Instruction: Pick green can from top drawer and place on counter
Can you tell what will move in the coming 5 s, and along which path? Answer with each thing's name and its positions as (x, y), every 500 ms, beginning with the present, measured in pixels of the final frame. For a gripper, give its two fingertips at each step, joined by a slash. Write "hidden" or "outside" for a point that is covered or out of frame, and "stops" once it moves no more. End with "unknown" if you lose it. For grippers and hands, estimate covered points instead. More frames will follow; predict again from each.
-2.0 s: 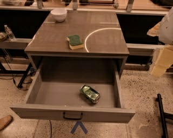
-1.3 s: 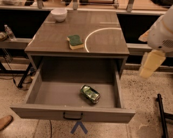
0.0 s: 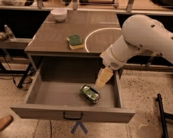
green can: (90, 94) (90, 94) (90, 94) (90, 94) (90, 94) (90, 94) (91, 94) (94, 90) (94, 85) (98, 74) (104, 57)
robot gripper: (97, 88)/(100, 56) (92, 91)/(98, 60) (85, 95)/(94, 66) (82, 97)/(92, 70) (80, 98)/(90, 75) (78, 98)/(88, 79) (79, 95)/(86, 84) (81, 90)/(87, 80) (81, 84)/(87, 74) (83, 73)/(89, 63) (88, 55)/(95, 44)

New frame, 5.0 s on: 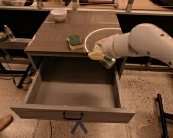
green can: (104, 57) (105, 55) (103, 47) (101, 36) (99, 27) (96, 25) (96, 25) (100, 28) (102, 30) (103, 31) (101, 31)
robot gripper: (88, 55)/(95, 44) (89, 53)/(96, 42) (88, 45)/(95, 34) (87, 35)/(93, 23) (85, 26)/(91, 14) (85, 22)/(90, 12) (86, 21)/(91, 12) (91, 23)/(96, 15) (95, 25)/(99, 17) (97, 27)/(102, 19) (99, 33)/(107, 20)

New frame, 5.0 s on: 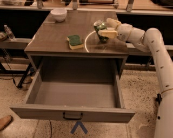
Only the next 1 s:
green can: (101, 31) (93, 35) (90, 37)
robot gripper: (99, 33)/(107, 20) (106, 37)/(119, 19) (110, 38)/(126, 18)

